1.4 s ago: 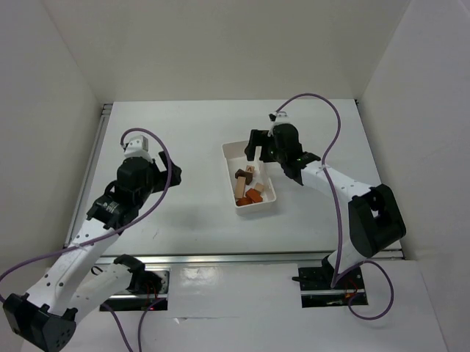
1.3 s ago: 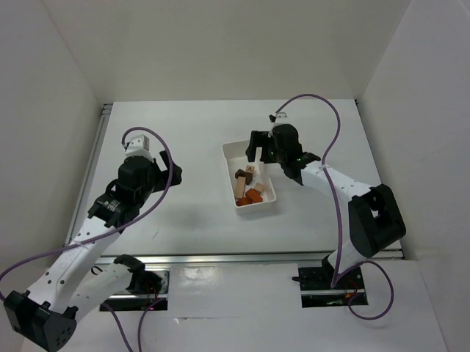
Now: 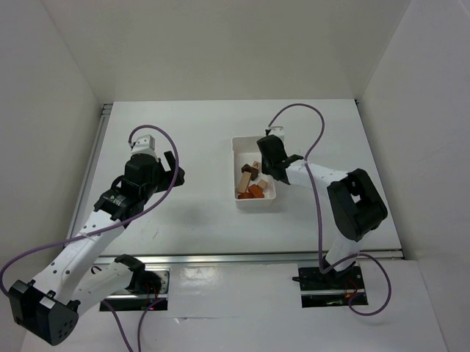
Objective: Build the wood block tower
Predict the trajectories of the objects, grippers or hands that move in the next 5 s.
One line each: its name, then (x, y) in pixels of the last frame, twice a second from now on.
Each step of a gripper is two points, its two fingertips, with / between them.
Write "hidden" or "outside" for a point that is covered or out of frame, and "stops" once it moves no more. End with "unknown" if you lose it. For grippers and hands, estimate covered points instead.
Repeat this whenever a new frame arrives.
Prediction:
white plastic bin: (253, 170) (252, 159) (251, 149) (251, 137) (264, 123) (273, 114) (267, 127) (261, 138) (257, 143) (252, 144) (260, 137)
dark brown arch block: (250, 171) hidden hidden hidden hidden hidden hidden (257, 160) hidden hidden (218, 181)
orange arch block: (246, 196) (244, 186) (241, 175) (239, 166) hidden hidden hidden hidden hidden hidden (239, 188)
orange roof-shaped block: (256, 191) (252, 181) (247, 171) (243, 162) hidden hidden hidden hidden (242, 194) hidden (242, 194)
small light wood cube: (262, 184) hidden hidden hidden hidden hidden hidden (199, 179) (188, 180) stops
robot's left gripper: (160, 177)/(183, 171) (157, 177)/(180, 171) (154, 177)/(178, 171) (154, 176)/(178, 170) (152, 175)/(176, 169) (151, 178)/(174, 171) (147, 177)/(169, 169) (144, 178)/(167, 169) stops
robot's right gripper: (269, 166)/(270, 166) (282, 147)/(283, 147) (289, 145)/(290, 145) (262, 144)/(263, 144) (269, 108)/(270, 108) (273, 107)/(273, 106) (262, 118)/(262, 118) (260, 127)/(261, 126) (260, 132)/(260, 132) (262, 129)/(262, 129) (253, 127)/(254, 126)

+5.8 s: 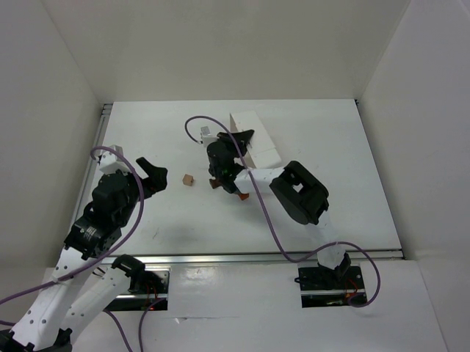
white plastic bin: (256, 141) (248, 143) (246, 136) (254, 129) (281, 130) (308, 137) (314, 142) stops
robot's left gripper: (143, 177)/(165, 168) (143, 177)/(165, 168) (143, 177)/(165, 168) (143, 177)/(165, 168) (155, 174)/(178, 166) (167, 150)/(190, 144) (161, 153)/(183, 147) (159, 154)/(181, 147) (155, 174)/(176, 165) (159, 181)/(179, 172) (163, 181)/(183, 173)
robot's right gripper: (252, 131)/(252, 130) (245, 133)/(245, 132) (253, 127)/(253, 126) (263, 109)/(263, 109) (303, 118)/(304, 118) (323, 127)/(324, 127) (324, 133)/(326, 132) (308, 120)/(331, 115) (239, 156)/(260, 147) (230, 179)/(248, 168) (222, 180)/(237, 171)

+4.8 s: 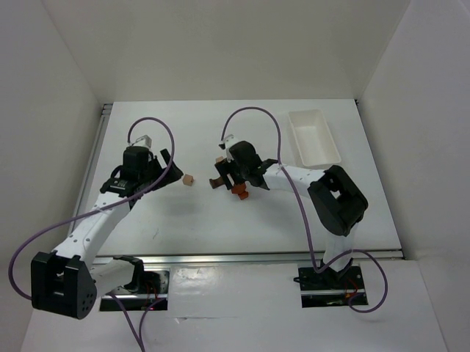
dark brown arch block: (218, 181) (218, 181) (215, 180) (221, 185) (221, 185) (217, 189) (212, 186) (211, 186) (211, 187) (210, 178) (197, 164)
robot's left gripper: (161, 181)/(181, 173) (164, 180)/(184, 172) (165, 180)/(185, 172) (188, 173)/(203, 173) (205, 179)/(208, 188) (211, 181)/(211, 191) (212, 184)/(213, 191) (212, 187)/(212, 191) (212, 185)/(212, 188) (208, 177)/(210, 180) (193, 164)/(200, 164)
robot's right gripper: (225, 181)/(241, 171) (220, 180)/(228, 175) (220, 177)/(220, 177) (228, 178)/(228, 177) (226, 178)/(225, 175) (219, 185)/(219, 182) (215, 179)/(215, 176) (213, 180)/(212, 177) (213, 179)/(212, 175) (214, 183)/(213, 156) (216, 162)/(232, 145)

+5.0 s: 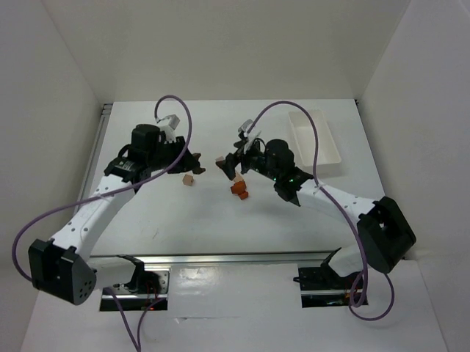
dark brown arch block: (197, 164) (197, 182) (200, 188) (212, 187) (218, 199) (218, 205) (220, 207) (224, 206) stops
orange arch block: (239, 188) hidden hidden (253, 188) stops
orange roof-shaped block: (242, 194) hidden (247, 195) (266, 201) stops
robot's left gripper: (193, 164)/(200, 164) (192, 184)/(201, 184) (196, 187)/(205, 187) (211, 184)/(218, 188) (216, 191)/(220, 198) (218, 199)/(221, 207) (220, 202)/(223, 210) (225, 190)/(233, 212) (219, 171)/(234, 192) (181, 164)/(207, 164) (178, 165)/(202, 161)
robot's right gripper: (216, 162)/(232, 145) (230, 188)/(250, 177) (246, 182)/(266, 174) (260, 174)/(282, 167) (271, 166)/(293, 160) (265, 168)/(286, 160) (266, 169)/(287, 160) (267, 168)/(288, 161) (267, 170)/(288, 163) (251, 184)/(269, 178) (257, 185)/(262, 184)

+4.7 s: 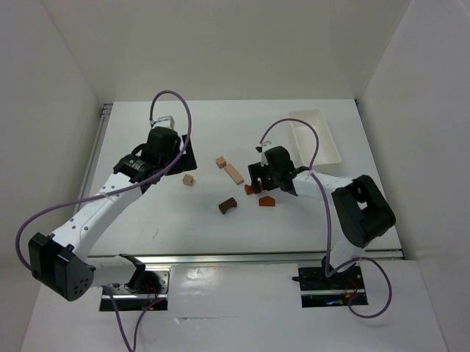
orange arch block: (253, 188) (252, 184) (243, 180) (236, 182) (235, 185) (232, 188) (229, 190) (228, 189) (229, 191) (228, 192) (222, 196)
robot's left gripper: (171, 166)/(195, 161) (180, 165)/(204, 162) (217, 164)/(230, 167) (228, 177)/(229, 184) (234, 183)/(233, 189) (235, 185)/(232, 194) (229, 188)/(226, 203) (230, 190)/(224, 206) (234, 195)/(227, 201) (230, 201)/(225, 203) (230, 201)/(226, 203)
robot's right gripper: (252, 187)/(269, 181) (258, 181)/(258, 181) (248, 168)/(250, 166) (241, 176)/(241, 172) (238, 177)/(238, 174) (235, 180)/(235, 177) (231, 181)/(231, 178) (228, 180)/(228, 176) (229, 183)/(229, 179) (228, 183)/(228, 180) (219, 189)/(219, 185)

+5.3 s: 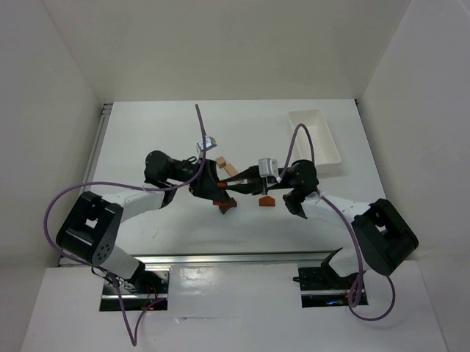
orange arch block: (221, 194) (222, 184) (226, 169) (215, 171) (198, 187) (190, 216) (191, 220) (191, 223) (192, 224) (194, 225) (200, 220)
robot's left gripper: (230, 199)/(226, 200) (232, 189)/(229, 191) (236, 172)/(234, 176) (220, 154)/(227, 157) (191, 190)/(201, 190) (181, 217)/(190, 220) (182, 220)/(191, 222) (180, 220)/(198, 226) (187, 217)/(207, 222) (191, 220)/(201, 221) (196, 214)/(204, 216)
robot's right gripper: (220, 186)/(219, 182) (224, 177)/(224, 173) (227, 166)/(230, 156) (230, 161)/(239, 142) (247, 142)/(261, 129) (250, 145)/(264, 133) (250, 148)/(264, 135) (251, 150)/(264, 137) (251, 152)/(263, 139) stops

